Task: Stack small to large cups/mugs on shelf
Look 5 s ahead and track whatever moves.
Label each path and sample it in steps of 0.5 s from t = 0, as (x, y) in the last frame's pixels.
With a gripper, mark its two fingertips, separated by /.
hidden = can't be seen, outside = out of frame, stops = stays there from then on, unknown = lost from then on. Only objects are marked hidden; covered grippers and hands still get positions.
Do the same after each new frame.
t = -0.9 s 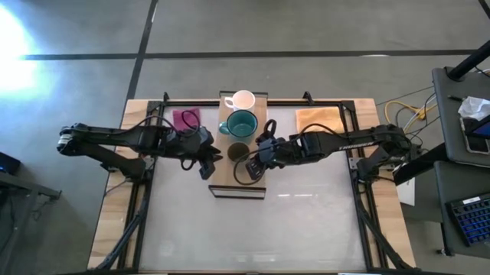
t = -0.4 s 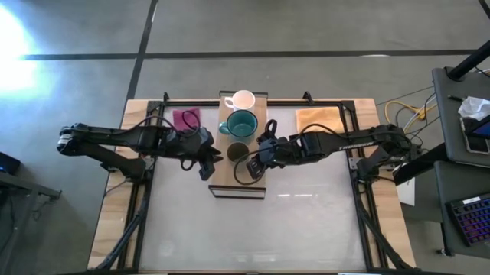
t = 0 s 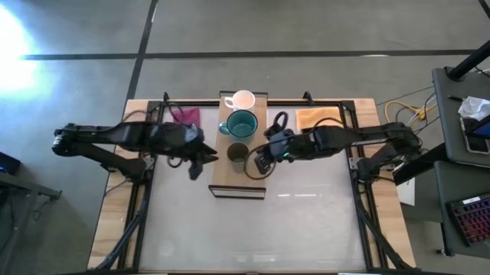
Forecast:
robot's left gripper: (218, 152)/(219, 156) (200, 155)/(198, 159) (189, 165)/(185, 170) (153, 160)/(149, 165) (163, 161)/(160, 165) (174, 156)/(172, 160) (189, 163)/(188, 167) (195, 161)/(194, 164) stops
robot's right gripper: (256, 152)/(256, 152) (274, 141)/(274, 141) (279, 173)/(279, 173) (318, 159)/(318, 159) (314, 159)/(314, 159) (321, 155)/(321, 155) (324, 154)/(324, 154) (314, 154)/(314, 154) stops

